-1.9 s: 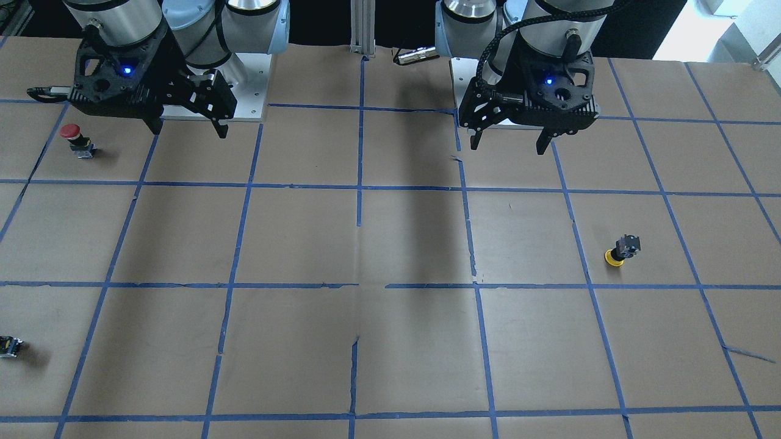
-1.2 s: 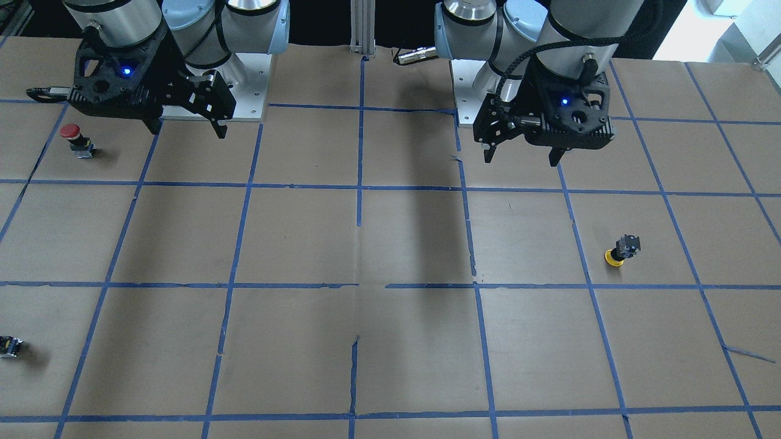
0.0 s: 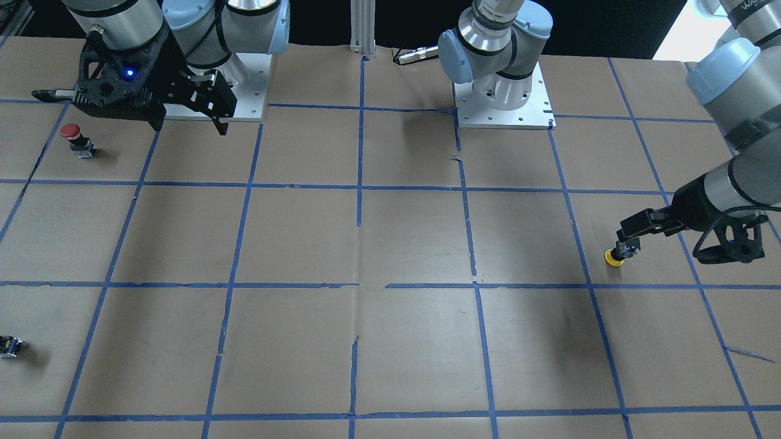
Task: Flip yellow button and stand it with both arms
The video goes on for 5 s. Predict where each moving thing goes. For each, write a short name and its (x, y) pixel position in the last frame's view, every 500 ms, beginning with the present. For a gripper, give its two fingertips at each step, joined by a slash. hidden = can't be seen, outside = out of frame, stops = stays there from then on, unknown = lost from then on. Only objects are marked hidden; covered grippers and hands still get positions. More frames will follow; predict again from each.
yellow push button: (622, 251) (622, 251) (622, 251) (622, 251) (611, 255) (598, 259) (564, 259) (505, 255) (448, 245) (401, 218) (353, 191)
robot's left gripper: (660, 232)/(619, 237) (664, 261)/(621, 248) (654, 264)/(613, 251) (647, 252)/(609, 240) (631, 250)/(611, 244) (628, 255)/(614, 251) (584, 262)/(572, 256) (528, 264)/(520, 256) (459, 247)/(455, 239) (411, 232)/(411, 224) (363, 196)/(363, 187)
robot's right gripper: (222, 131)/(163, 127) (218, 150)/(159, 145) (210, 165)/(149, 159) (213, 177)/(154, 170) (215, 134)/(156, 125) (225, 114)/(170, 103) (223, 112)/(170, 101) (235, 117)/(192, 101) (249, 122)/(218, 100) (245, 140)/(223, 115) (256, 166)/(240, 137)

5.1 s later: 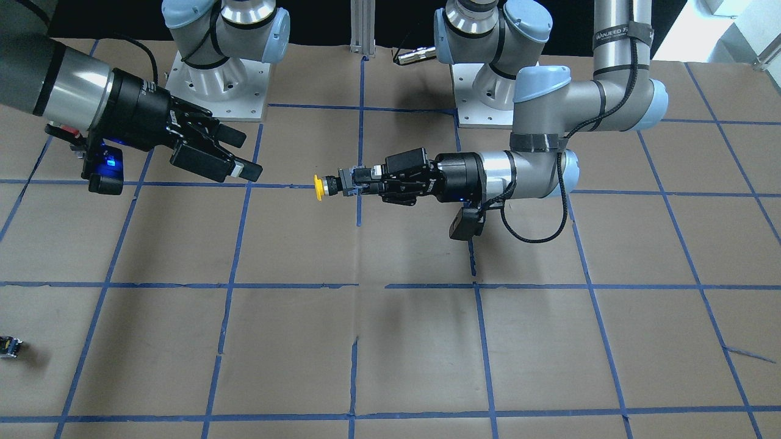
yellow push button: (342, 184) (325, 170) (307, 157) (294, 146) (293, 146) (293, 146) (290, 146) (258, 154) (174, 174) (114, 193) (66, 210)
robot's left gripper: (353, 187)/(353, 177) (322, 165)/(323, 152) (311, 159)/(312, 144) (304, 153)/(306, 137) (304, 152)/(306, 137) (304, 152)/(306, 137) (305, 154)/(309, 128) (320, 155)/(312, 111) (363, 176)/(330, 134) (435, 169)/(385, 142) (508, 159)/(451, 146)
robot's right gripper: (259, 171)/(245, 140) (268, 177)/(255, 143) (275, 171)/(263, 136) (282, 170)/(269, 138) (282, 164)/(273, 141) (282, 161)/(276, 145) (282, 160)/(276, 144) (260, 163)/(253, 148) (177, 178)/(162, 169) (77, 213)/(55, 210) (36, 230)/(10, 230)

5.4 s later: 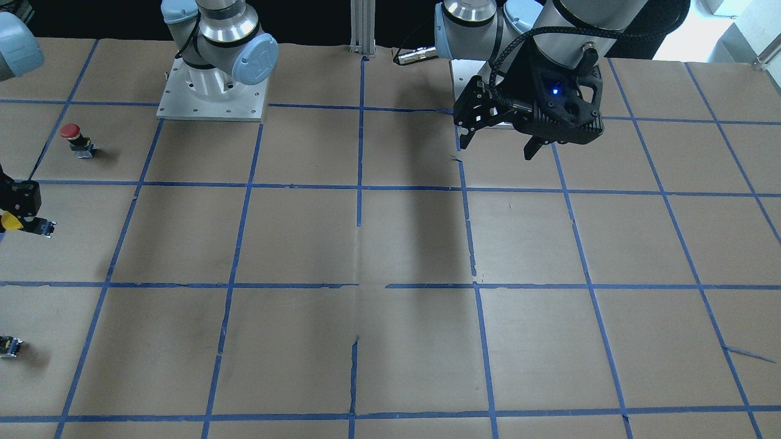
yellow push button: (28, 224) (35, 228) (41, 232) (47, 235) stops
robot's left gripper: (522, 156)/(464, 145) (528, 157)/(470, 148) (529, 157)/(470, 148) (530, 156)/(471, 147) (530, 156)/(471, 146) (530, 155)/(471, 146) (532, 155)/(473, 146) (532, 154)/(473, 145) (548, 152)/(487, 146) stops
robot's right gripper: (32, 229)/(7, 230) (33, 232)/(9, 233) (43, 235)/(20, 237) (50, 239)/(27, 240) (52, 237)/(25, 239) (55, 234)/(13, 237) (36, 220)/outside (53, 199)/(2, 196) (158, 162)/(103, 158) (222, 111)/(162, 112) (222, 108)/(162, 106)

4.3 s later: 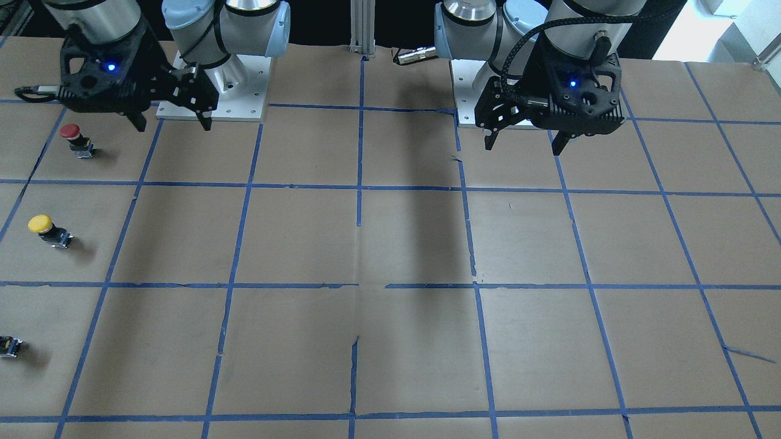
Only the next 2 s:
robot's right gripper: (205, 128)/(146, 129) (226, 107)/(166, 106) (215, 109)/(154, 106) (211, 108)/(149, 105) (209, 108)/(148, 104)

